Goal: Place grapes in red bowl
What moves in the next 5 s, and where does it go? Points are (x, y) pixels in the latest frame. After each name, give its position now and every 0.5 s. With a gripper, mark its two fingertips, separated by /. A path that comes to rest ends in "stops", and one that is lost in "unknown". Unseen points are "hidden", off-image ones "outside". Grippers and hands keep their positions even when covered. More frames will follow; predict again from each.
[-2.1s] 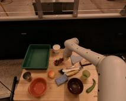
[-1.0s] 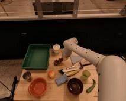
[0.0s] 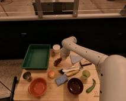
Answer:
bunch of dark red grapes: (58, 62) (58, 62) (58, 62) (55, 65) (53, 67) (51, 70) (48, 73) (46, 76) (44, 78) (42, 80) (41, 82)
robot's right gripper: (62, 61)/(61, 60) (61, 61)/(60, 59) (59, 61)/(58, 60) (57, 64)/(56, 62) (55, 66)/(54, 65) (52, 69)/(51, 68) (49, 72)/(47, 71) (46, 75)/(45, 74) (44, 77)/(43, 76) (42, 79)/(41, 79) (41, 80)/(40, 79)

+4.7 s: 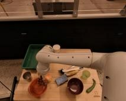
robot's right gripper: (42, 80)/(40, 79) (41, 80)/(39, 80) (41, 81)/(39, 80) (41, 81)/(39, 80) (41, 81)/(39, 80) (41, 81)/(40, 81) (42, 81)/(40, 81) (42, 81)/(40, 81) (42, 82)/(41, 81) stops

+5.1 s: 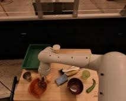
robot's right gripper: (43, 82)/(41, 81) (43, 82)/(41, 81) (44, 82)/(42, 82) (44, 82)/(42, 82) (44, 82)/(42, 82) (44, 82)/(43, 82) (45, 82)/(43, 82) (45, 82)/(43, 82) (45, 83)/(43, 82) stops

